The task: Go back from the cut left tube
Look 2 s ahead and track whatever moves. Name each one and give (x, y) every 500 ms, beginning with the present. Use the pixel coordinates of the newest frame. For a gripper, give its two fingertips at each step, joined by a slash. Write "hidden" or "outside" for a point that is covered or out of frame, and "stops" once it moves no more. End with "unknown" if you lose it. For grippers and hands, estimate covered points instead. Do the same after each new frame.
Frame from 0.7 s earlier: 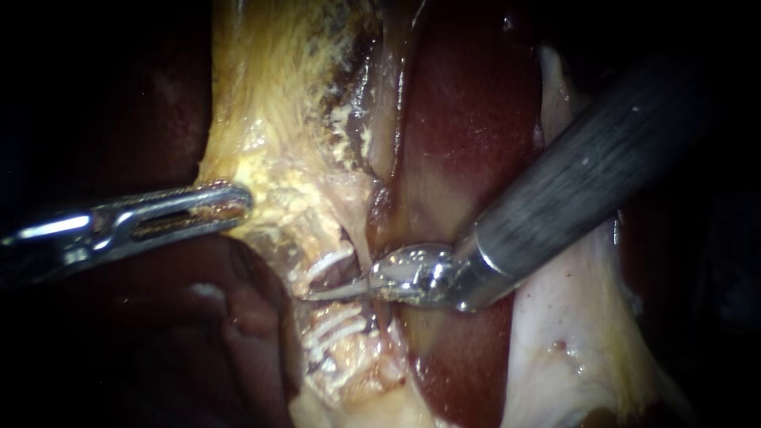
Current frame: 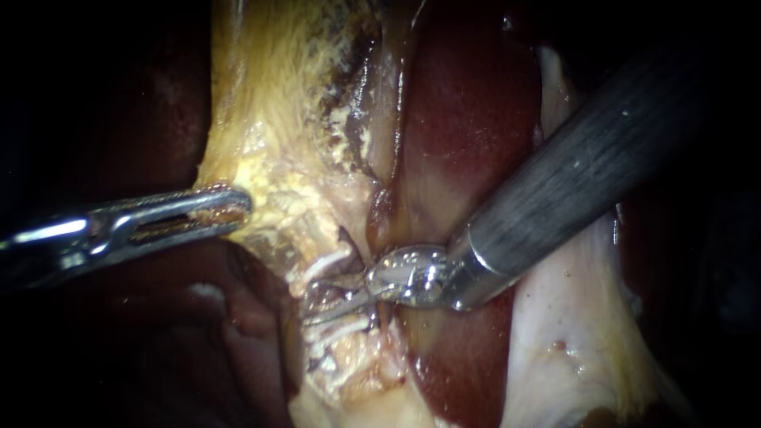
yellowish gallbladder: (293, 127) (291, 127) (288, 124) (298, 121) (308, 119)
left gripper: (250, 197)/(245, 219) (248, 196)/(244, 217) (241, 188)/(238, 209) (254, 184)/(250, 204) (266, 180)/(263, 200)
right gripper: (308, 287)/(302, 322) (320, 290)/(317, 335) (360, 294)/(373, 351) (407, 253)/(419, 316) (454, 213)/(464, 282)

